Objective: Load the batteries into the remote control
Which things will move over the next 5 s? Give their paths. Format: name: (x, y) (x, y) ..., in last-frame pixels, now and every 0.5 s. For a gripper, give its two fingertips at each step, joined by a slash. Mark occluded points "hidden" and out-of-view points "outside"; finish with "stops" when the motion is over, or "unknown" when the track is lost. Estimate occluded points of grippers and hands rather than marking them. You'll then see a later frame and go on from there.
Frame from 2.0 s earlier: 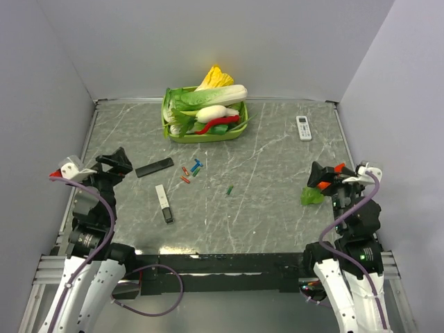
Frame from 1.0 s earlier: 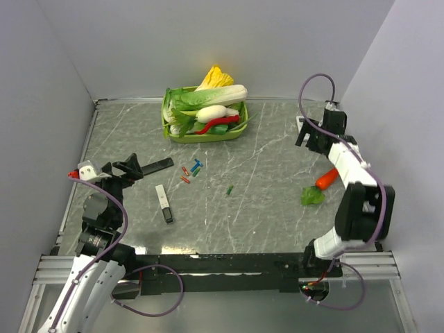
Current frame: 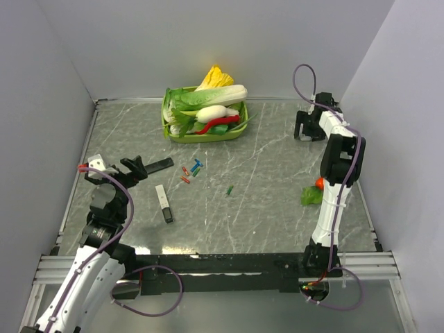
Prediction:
white remote control: (304, 128) (303, 128) (290, 132) (252, 149) (224, 153) (214, 158) (210, 161) (206, 165) (207, 165) (210, 162) (216, 165)
robot's left gripper: (114, 165)/(138, 156) (116, 166)/(140, 157) (130, 160)/(153, 156) (175, 148)/(191, 151) (207, 143)/(216, 146) (213, 144)/(220, 147) (207, 151)/(212, 147) (200, 160)/(204, 151) (201, 160)/(205, 151) (187, 153)/(201, 144) (181, 141)/(197, 168)
robot's right gripper: (295, 138)/(312, 140) (298, 138)/(308, 140) (285, 145)/(295, 149) (249, 165)/(255, 167) (226, 173)/(229, 172) (219, 177)/(220, 176) (217, 181)/(221, 177) (213, 186)/(223, 173) (205, 179)/(213, 170) (212, 175)/(216, 169) (226, 173)/(229, 166)

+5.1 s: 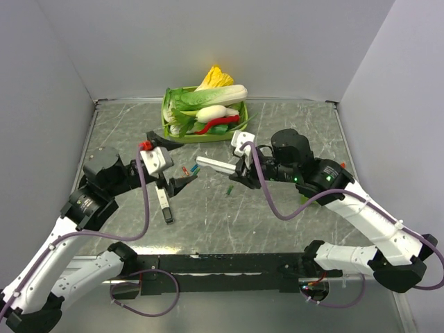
white remote control: (217, 166) (223, 175) (221, 175) (219, 175) (211, 166) (210, 153) (211, 155) (214, 159) (214, 158) (212, 160) (213, 162)
robot's left gripper: (184, 145)/(197, 174) (206, 155)/(209, 186) (215, 166)/(216, 187) (215, 178)/(215, 184) (208, 175)/(211, 179) (211, 165)/(214, 168) (214, 167)/(218, 170) (213, 166)/(224, 177) (214, 167)/(224, 176) (217, 170)/(221, 173) (218, 173)/(221, 177)
robot's right gripper: (229, 176)/(232, 169) (237, 182)/(238, 175) (234, 181)/(235, 174) (234, 181)/(234, 172) (227, 174)/(243, 154) (213, 153)/(231, 151) (210, 145)/(221, 145) (209, 149)/(219, 146) (207, 150)/(218, 145) (204, 152)/(216, 147) (208, 155)/(229, 144)

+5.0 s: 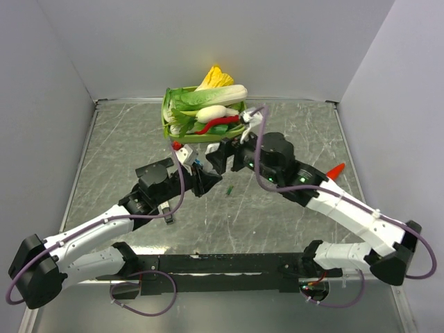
white remote control: (212, 162) (216, 166) (213, 167) (212, 167) (212, 167) (212, 167) (212, 170) (214, 176) (212, 172) (213, 168) (214, 169)
robot's left gripper: (218, 173)/(221, 176) (221, 180)/(224, 183) (218, 182)/(221, 185) (218, 182)/(221, 185) (218, 182)/(221, 185) (218, 182)/(221, 185) (216, 185)/(220, 188) (215, 193)/(219, 195) (215, 187)/(219, 189) (217, 183)/(221, 185) (218, 183)/(222, 186)
robot's right gripper: (207, 155)/(226, 145) (225, 182)/(238, 154) (218, 188)/(223, 161) (214, 184)/(219, 157) (212, 183)/(217, 157) (211, 182)/(217, 155) (212, 182)/(215, 160) (214, 176)/(215, 170) (216, 191)/(217, 187) (220, 170)/(234, 152) (210, 163)/(228, 158)

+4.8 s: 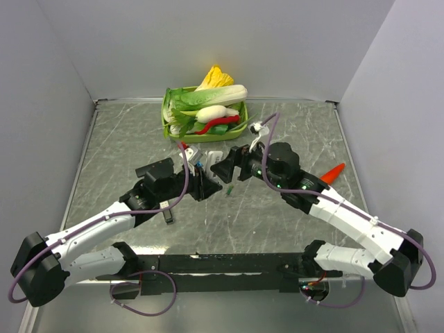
robot's right gripper: (212, 166)/(229, 159) (208, 160)/(220, 157) (209, 159)/(219, 157) (211, 159)/(221, 156) (211, 159)/(221, 156) (210, 158)/(221, 156) (217, 161)/(235, 143) (221, 185)/(228, 155) (217, 188)/(220, 159) stops

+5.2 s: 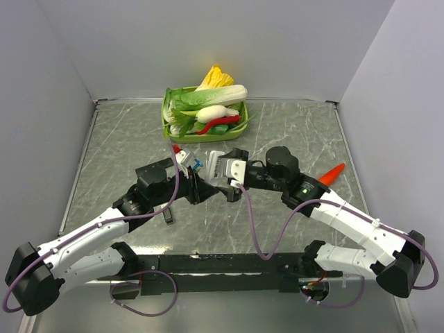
white remote control: (214, 169) (212, 171) (213, 168) (214, 167) (214, 166) (214, 167) (213, 167) (212, 168) (211, 167) (209, 168) (206, 173)
robot's left gripper: (215, 187)/(218, 189) (212, 190)/(216, 192) (213, 185)/(217, 188) (214, 185)/(217, 187) (215, 183)/(218, 186) (214, 184)/(218, 186) (213, 184)/(217, 186) (212, 185)/(216, 187) (212, 184)/(215, 187) (210, 184)/(214, 187) (206, 190)/(210, 193)
robot's right gripper: (215, 186)/(218, 158) (214, 184)/(216, 163) (215, 190)/(215, 185) (221, 189)/(224, 171) (217, 182)/(222, 157) (216, 181)/(221, 156) (213, 177)/(218, 152) (214, 179)/(218, 156) (212, 179)/(217, 155) (210, 177)/(214, 155) (209, 177)/(211, 164)

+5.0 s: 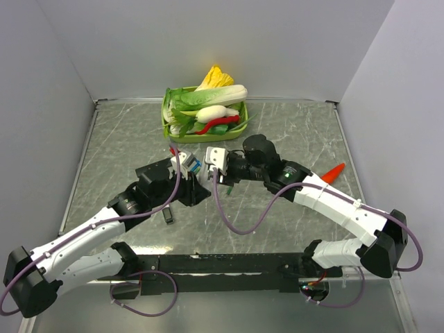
white remote control: (206, 173) (207, 171) (208, 168) (208, 166) (209, 164) (209, 163) (209, 164) (206, 166) (205, 172) (205, 168) (203, 163)
robot's left gripper: (207, 190)/(210, 192) (206, 188)/(210, 190) (207, 183)/(211, 185) (210, 181)/(213, 184) (211, 181)/(215, 184) (212, 181)/(215, 184) (212, 182)/(215, 184) (210, 184)/(214, 186) (206, 188)/(210, 191) (206, 177)/(209, 180) (206, 181)/(210, 183)
robot's right gripper: (210, 177)/(211, 163) (197, 192)/(197, 182) (209, 194)/(212, 174) (214, 182)/(222, 154) (207, 182)/(214, 153) (207, 178)/(214, 149) (207, 180)/(213, 152) (205, 181)/(210, 155) (206, 180)/(208, 162) (210, 201)/(210, 194) (214, 191)/(219, 162)

